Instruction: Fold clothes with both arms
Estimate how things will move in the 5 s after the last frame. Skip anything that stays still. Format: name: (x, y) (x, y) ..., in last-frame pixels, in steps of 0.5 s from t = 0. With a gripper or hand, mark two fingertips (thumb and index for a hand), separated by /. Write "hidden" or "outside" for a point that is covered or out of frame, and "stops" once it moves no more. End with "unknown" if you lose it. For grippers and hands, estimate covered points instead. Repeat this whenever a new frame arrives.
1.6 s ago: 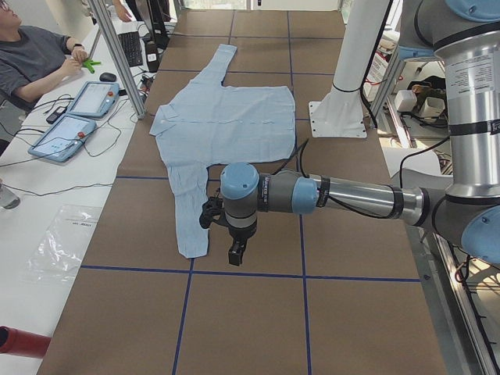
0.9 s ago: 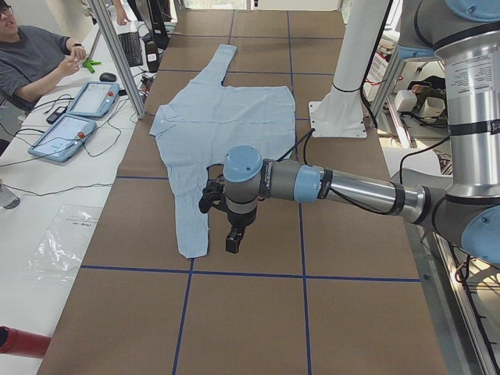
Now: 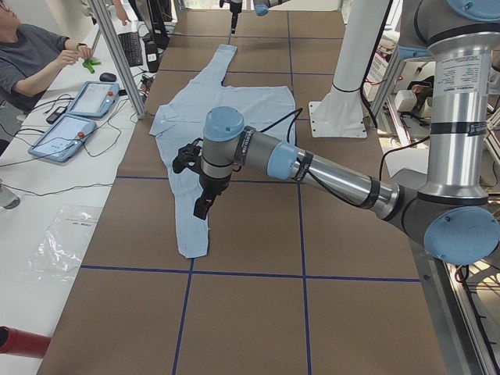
hand on the left: (74, 52)/(80, 55) (76, 54)/(82, 59) (78, 56)/(84, 62) stops
robot's right gripper: (233, 34)/(234, 28) (229, 45)/(230, 38) (227, 48)/(228, 42) (228, 48)/(228, 44) (227, 46)/(227, 46) (227, 47)/(227, 46) (227, 48)/(228, 45) (228, 48)/(228, 45) (228, 46)/(228, 46) (223, 46)/(223, 46) (213, 47)/(213, 47)

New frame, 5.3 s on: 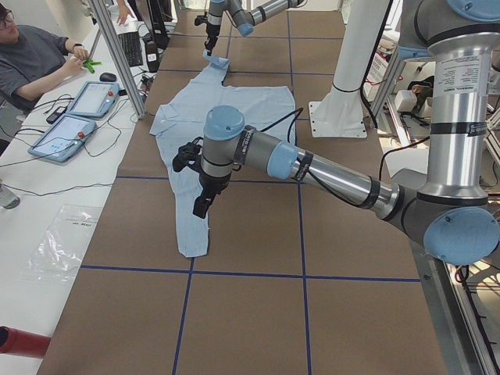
second person's hand: (131, 15)/(123, 24) (130, 16)/(123, 25) (129, 17)/(123, 25) (128, 18)/(122, 26) (126, 20)/(120, 27) (124, 22)/(118, 29) (125, 20)/(120, 27) (127, 18)/(123, 26) stops
robot's left gripper: (202, 216)/(216, 194) (202, 218)/(217, 196) (202, 219)/(217, 197) (202, 220)/(217, 198) (203, 221)/(217, 199) (203, 223)/(217, 200) (194, 220)/(208, 198) (187, 210)/(203, 189) (190, 213)/(205, 191) (188, 230)/(198, 207) (192, 245)/(199, 222)
robot's right gripper: (209, 55)/(209, 55) (202, 73)/(202, 73) (200, 91)/(200, 91) (212, 114)/(212, 114) (218, 123)/(218, 123) (217, 128)/(218, 125) (213, 116)/(216, 105) (209, 71)/(208, 61) (219, 31)/(215, 22) (236, 13)/(232, 5) (241, 11)/(238, 3)

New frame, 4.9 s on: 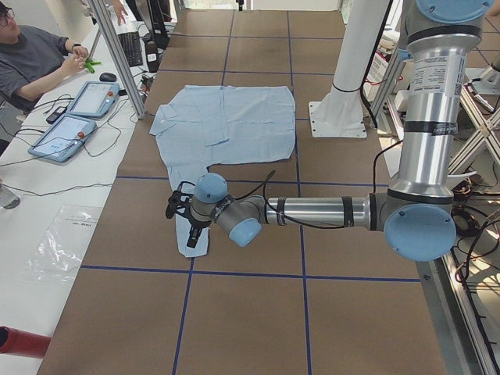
light blue shirt: (217, 141) (217, 141) (217, 141) (217, 141) (217, 141) (217, 141) (217, 141) (218, 140) (219, 137) (220, 135) (222, 131)
robot's left gripper: (192, 242)/(199, 219) (191, 251)/(197, 230) (196, 254)/(201, 235) (200, 254)/(204, 237) (200, 255)/(204, 240) (201, 257)/(205, 242) (202, 256)/(205, 244) (203, 253)/(204, 247) (200, 232)/(200, 232) (199, 185)/(199, 185) (200, 133)/(200, 133)

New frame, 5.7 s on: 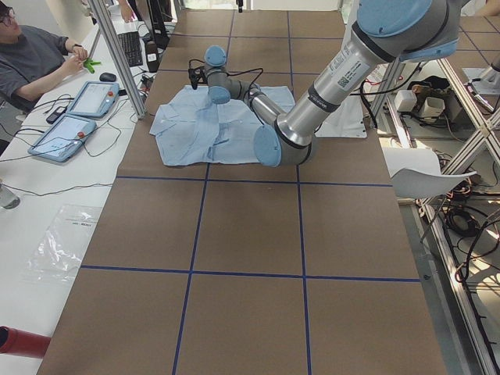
hand on the right: (79, 56)/(84, 60) (78, 56)/(83, 60) (78, 56)/(83, 60) (78, 56)/(83, 60) (78, 56)/(83, 60) (78, 56)/(83, 59) (78, 55)/(83, 59) (78, 54)/(84, 57) (79, 51)/(86, 52) (81, 48)/(88, 47) (82, 46)/(90, 44)
robot's left gripper: (211, 92)/(211, 92) (225, 92)/(225, 92) (238, 93)/(237, 86) (245, 104)/(247, 87) (253, 115)/(254, 98) (269, 127)/(270, 110) (289, 142)/(290, 126) (290, 154)/(290, 140) (287, 161)/(287, 149) (283, 159)/(282, 149) (281, 162)/(281, 152)
robot's right gripper: (241, 12)/(238, 5) (241, 13)/(239, 5) (241, 13)/(239, 5) (242, 16)/(241, 8) (254, 35)/(254, 28) (273, 51)/(274, 44) (289, 65)/(290, 57) stops

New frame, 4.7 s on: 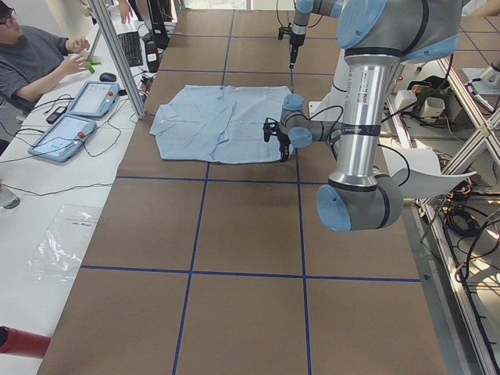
hand on the left: (80, 56)/(86, 60) (81, 59)/(87, 64) (82, 62)/(89, 68) stops
robot's left gripper: (282, 161)/(281, 151) (281, 160)/(281, 151) (281, 156)/(281, 153) (282, 158)/(282, 156) (282, 157)/(282, 157) (283, 153)/(283, 153) stops
robot's right gripper: (291, 68)/(292, 60) (291, 68)/(292, 60) (291, 68)/(292, 60) (291, 68)/(292, 60) (291, 68)/(292, 60) (287, 73)/(289, 66) (286, 79)/(288, 74) (285, 86)/(286, 81) (285, 88)/(286, 84) stops

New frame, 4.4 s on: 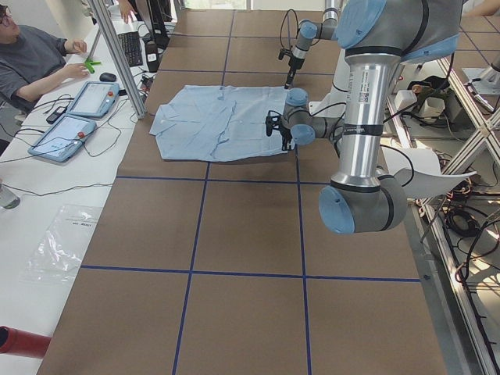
light blue shirt: (226, 123) (226, 123) (226, 123) (230, 120) (235, 118) (241, 117) (247, 116) (247, 116) (245, 117) (242, 117) (241, 118)
robot's left gripper: (283, 150)/(283, 150) (283, 150)/(283, 150) (284, 149)/(284, 148) (288, 142)/(288, 142) (306, 125)/(306, 124) (324, 110)/(324, 110) (301, 109)/(301, 109) (273, 106)/(273, 106) (256, 109)/(256, 109) (242, 115)/(242, 115) (235, 122)/(235, 122)
robot's right gripper: (285, 89)/(286, 86) (285, 88)/(285, 86) (284, 87)/(284, 87) (288, 80)/(288, 80) (306, 64)/(306, 64) (316, 47)/(316, 47) (293, 48)/(293, 48) (271, 52)/(271, 52) (256, 56)/(256, 56) (243, 60)/(243, 60) (235, 62)/(235, 62)

